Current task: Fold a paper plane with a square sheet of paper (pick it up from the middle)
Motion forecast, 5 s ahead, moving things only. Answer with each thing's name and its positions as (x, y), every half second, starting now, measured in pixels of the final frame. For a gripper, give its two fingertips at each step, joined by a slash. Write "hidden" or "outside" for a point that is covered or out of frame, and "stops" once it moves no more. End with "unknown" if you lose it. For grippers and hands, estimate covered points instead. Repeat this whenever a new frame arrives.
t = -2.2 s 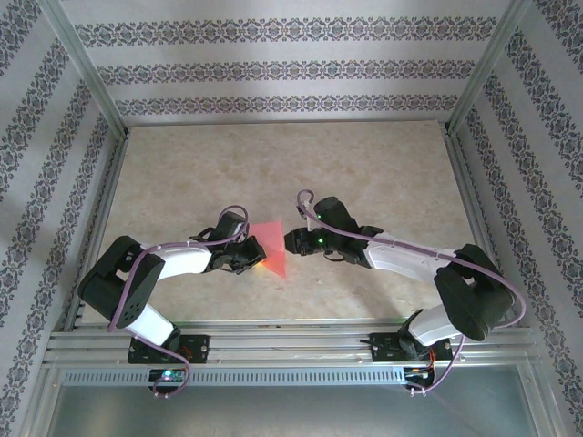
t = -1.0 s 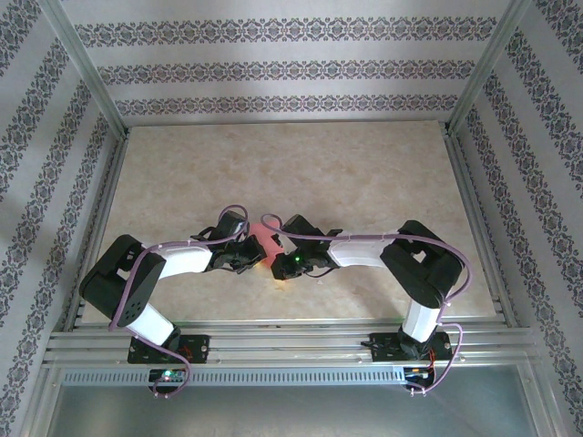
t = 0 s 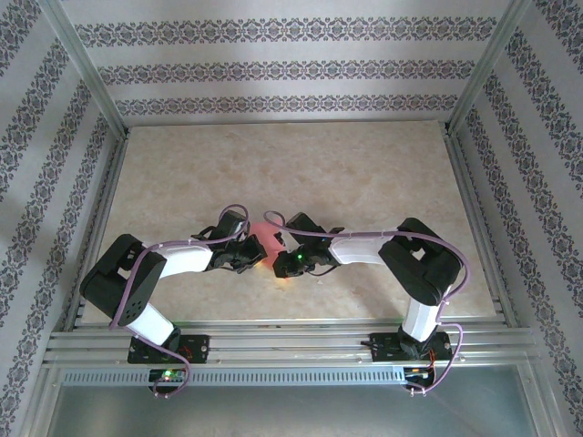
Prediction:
folded pink paper: (266, 246) (266, 246) (266, 246) (266, 246) (266, 245) (267, 244) (266, 243) (264, 243) (269, 240) (274, 237) (274, 237)
robot's left gripper: (264, 258)/(265, 257) (264, 258)/(265, 257) (264, 258)/(265, 257) (264, 258)/(265, 257) (264, 258)/(266, 257) (273, 263)/(274, 262) (268, 263)/(269, 262) (244, 249)/(245, 248) (230, 231)/(234, 228) (244, 245)/(251, 238) (257, 253)/(265, 244)
robot's right gripper: (276, 274)/(277, 273) (276, 275)/(277, 275) (288, 286)/(289, 285) (279, 272)/(280, 272) (281, 276)/(281, 276) (279, 275)/(280, 275) (280, 275)/(281, 275) (280, 273)/(280, 273) (285, 268)/(285, 268) (281, 242)/(285, 242) (281, 248)/(286, 248)

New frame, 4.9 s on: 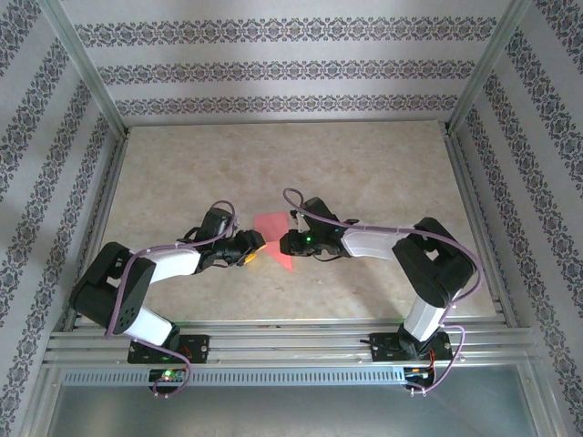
robot's left gripper: (257, 253)/(265, 244) (259, 253)/(266, 245) (262, 247)/(268, 241) (261, 248)/(267, 243) (263, 247)/(266, 243) (266, 245)/(268, 242) (268, 241)/(268, 240) stops

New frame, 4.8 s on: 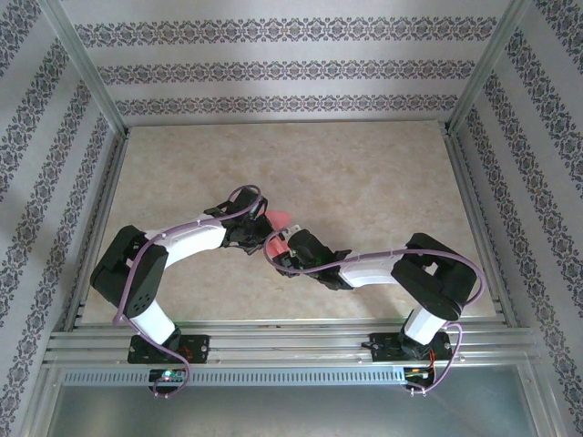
robot's left gripper: (271, 240)/(272, 239) (269, 241)/(273, 237) (267, 246)/(275, 240) (272, 245)/(276, 242) (273, 244)/(276, 242) (275, 243)/(275, 243) (278, 238)/(279, 238) (279, 238)/(279, 237) (278, 237)/(280, 235) (252, 218)/(262, 207) (240, 247)/(247, 240)
robot's right gripper: (277, 259)/(288, 253) (281, 258)/(285, 255) (285, 261)/(287, 260) (282, 263)/(287, 260) (279, 260)/(287, 256) (284, 258)/(294, 252) (289, 259)/(300, 249) (285, 255)/(292, 248) (289, 251)/(291, 249) (285, 257)/(287, 255) (284, 257)/(286, 256)

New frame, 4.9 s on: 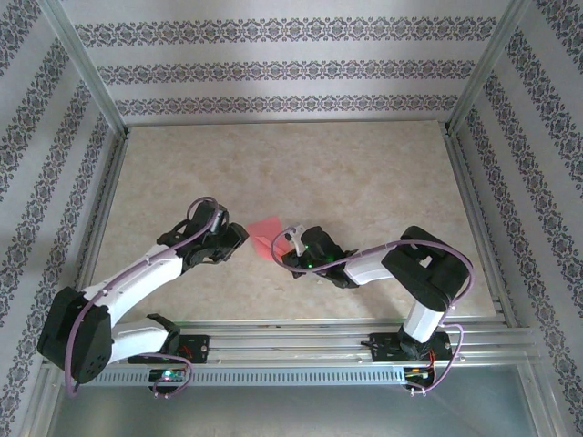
robot's left gripper: (237, 246)/(245, 237) (256, 252)/(258, 250) (263, 248)/(265, 246) (262, 250)/(269, 244) (262, 250)/(269, 243) (262, 250)/(269, 243) (262, 250)/(269, 243) (262, 242)/(268, 236) (268, 241)/(273, 236) (264, 235)/(269, 231) (269, 244)/(273, 240)

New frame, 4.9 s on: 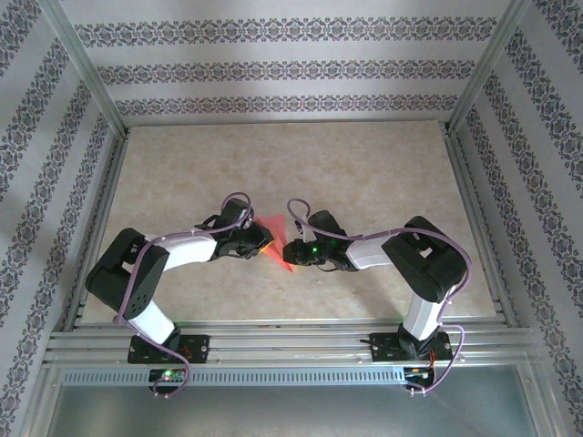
robot's left gripper: (268, 244)/(272, 241) (270, 245)/(276, 240) (268, 247)/(276, 240) (268, 247)/(276, 241) (268, 247)/(277, 240) (268, 247)/(278, 239) (268, 247)/(278, 239) (268, 248)/(277, 240) (273, 239)/(281, 233) (276, 238)/(284, 233) (275, 241)/(280, 237)

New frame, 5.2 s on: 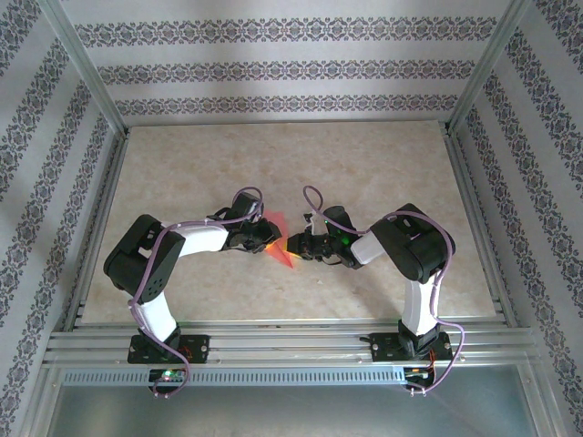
robot's left gripper: (274, 241)/(279, 238) (273, 242)/(278, 238) (272, 242)/(277, 238) (272, 242)/(276, 238) (269, 230)/(274, 226) (275, 237)/(277, 235) stops

